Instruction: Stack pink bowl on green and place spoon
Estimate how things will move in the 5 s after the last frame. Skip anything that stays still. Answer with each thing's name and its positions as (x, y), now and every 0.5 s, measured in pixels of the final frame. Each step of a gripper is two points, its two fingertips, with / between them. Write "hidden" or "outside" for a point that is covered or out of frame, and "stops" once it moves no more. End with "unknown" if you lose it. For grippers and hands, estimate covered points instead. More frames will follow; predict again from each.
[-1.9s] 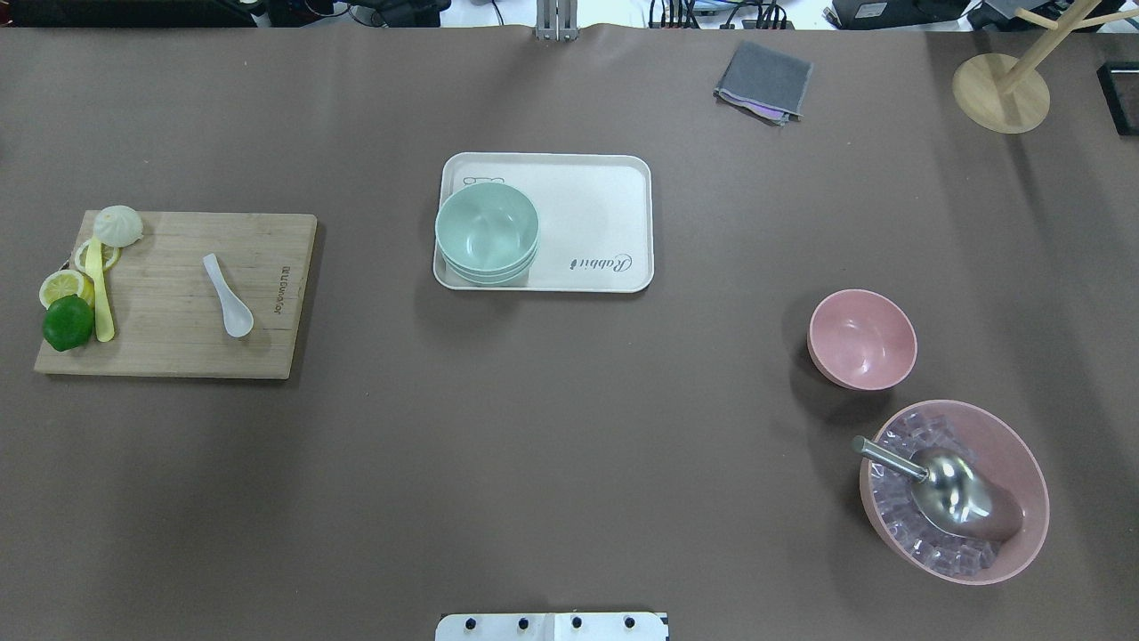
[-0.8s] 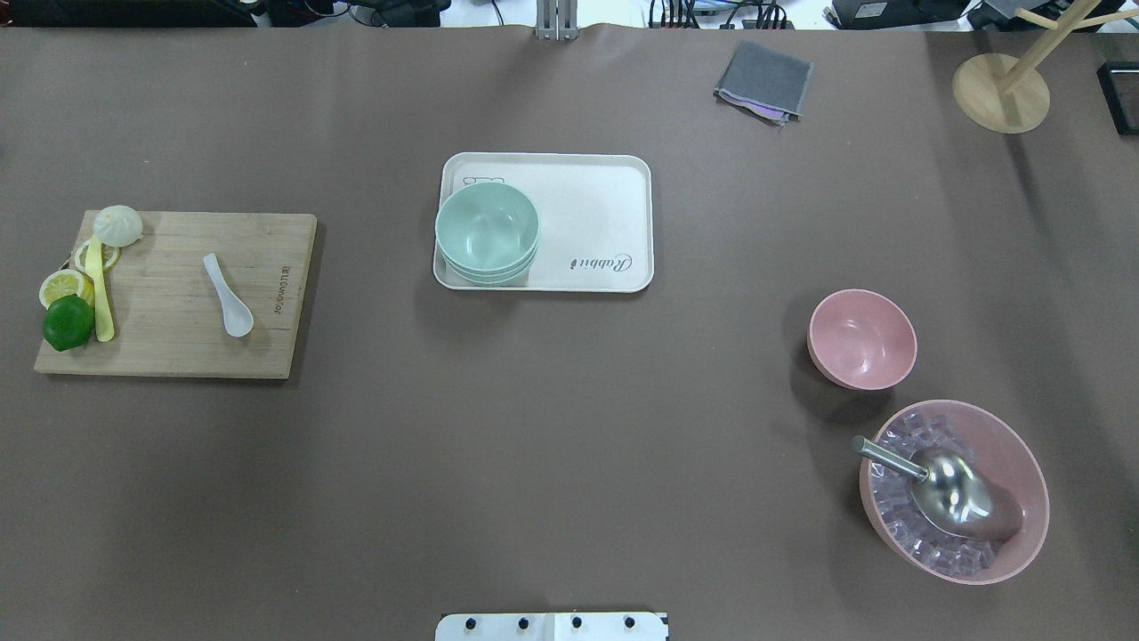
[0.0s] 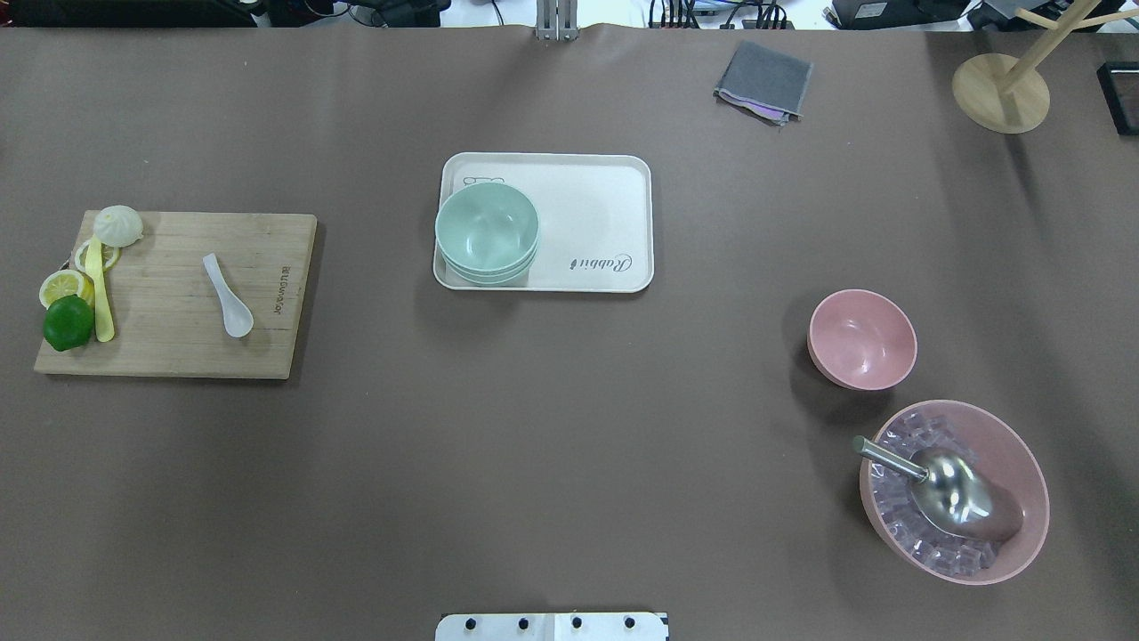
small pink bowl: (861, 340) (861, 340) (861, 340) (861, 340) (861, 340) (861, 340) (861, 340) (861, 340) (853, 301) (813, 214) (743, 184)
robot's right gripper: outside outside (1107, 279)/outside (979, 295)/(1046, 285) (893, 297)/(960, 299) (883, 317)/(927, 320) (889, 327)/(921, 330) (893, 332)/(916, 333) (899, 302)/(902, 302) (859, 212)/(862, 213) (777, 181)/(780, 182)

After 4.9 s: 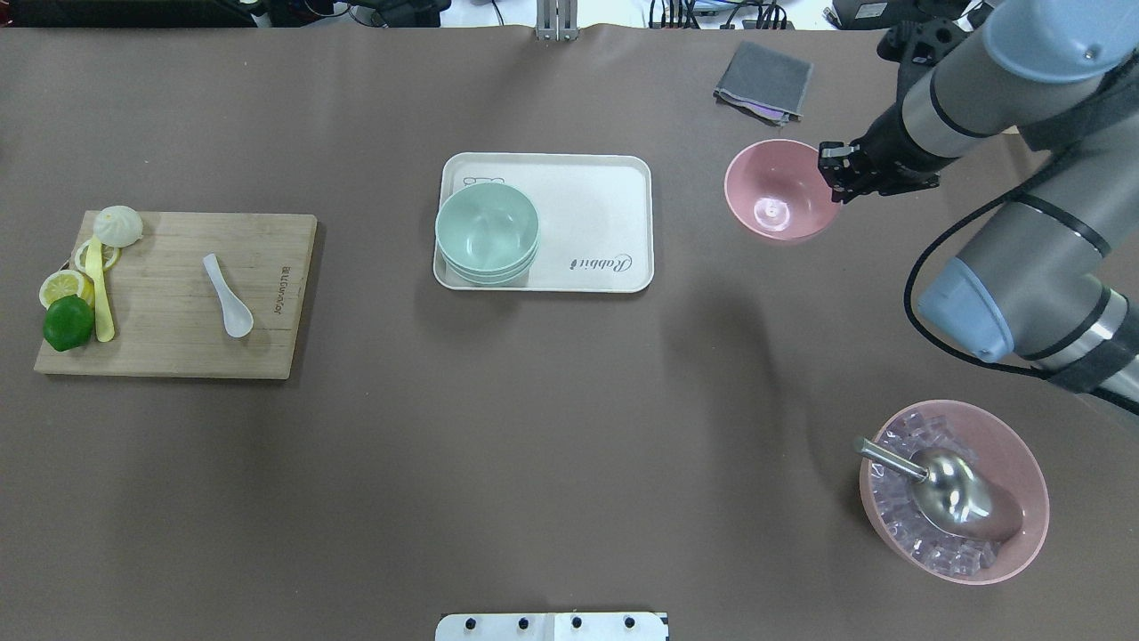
small pink bowl: (783, 191) (628, 163) (550, 172) (481, 186) (481, 215) (486, 228) stops
robot's left gripper: outside outside outside outside outside outside outside outside outside/(23, 164) (52, 208)/(112, 204) (150, 275)/(209, 257)
robot's right gripper: (802, 184)/(805, 185) (675, 172)/(678, 173) (568, 168)/(571, 169) (532, 195)/(535, 196) (535, 226)/(538, 227) (537, 238)/(540, 239) (534, 237)/(537, 237) (524, 221)/(548, 230) (558, 179)/(623, 203) (719, 150)/(784, 165) (898, 124)/(965, 124)

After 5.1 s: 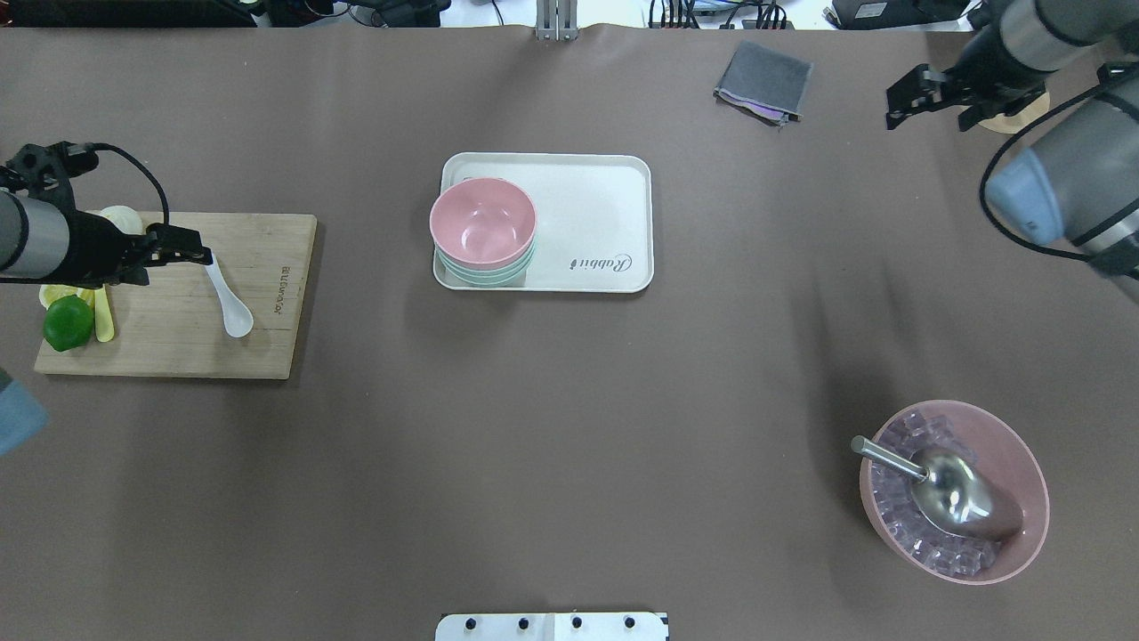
white soup spoon: (230, 299) (230, 299) (230, 299) (230, 299) (233, 301) (227, 306) (238, 300) (269, 281) (300, 261) (417, 186) (486, 211)
robot's left gripper: (158, 287)/(220, 268) (169, 291)/(227, 275) (205, 277)/(242, 268) (210, 278)/(237, 271) (210, 276)/(234, 270) (213, 277)/(229, 273) (218, 275)/(230, 272) (245, 261)/(257, 259) (328, 201)/(341, 198) (402, 151)/(415, 147) (467, 178)/(479, 174)
robot's right gripper: (957, 125)/(1023, 123) (1080, 165)/outside (1130, 188)/outside (1136, 190)/outside (1137, 191)/outside outside outside outside outside outside outside

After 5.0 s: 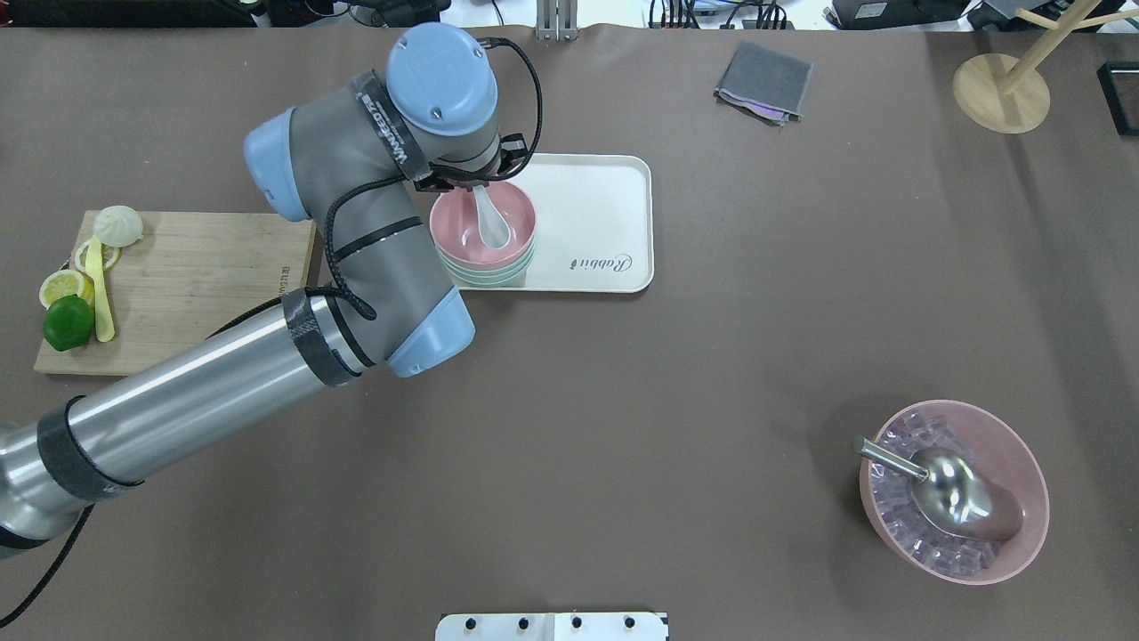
robot's left gripper: (467, 179)/(480, 175) (478, 199)/(490, 195) (478, 194)/(490, 190) (469, 183)/(481, 179) (467, 189)/(478, 186) (456, 190)/(499, 180) (406, 182)/(474, 180) (263, 144)/(335, 167) (63, 129)/(131, 169) outside outside

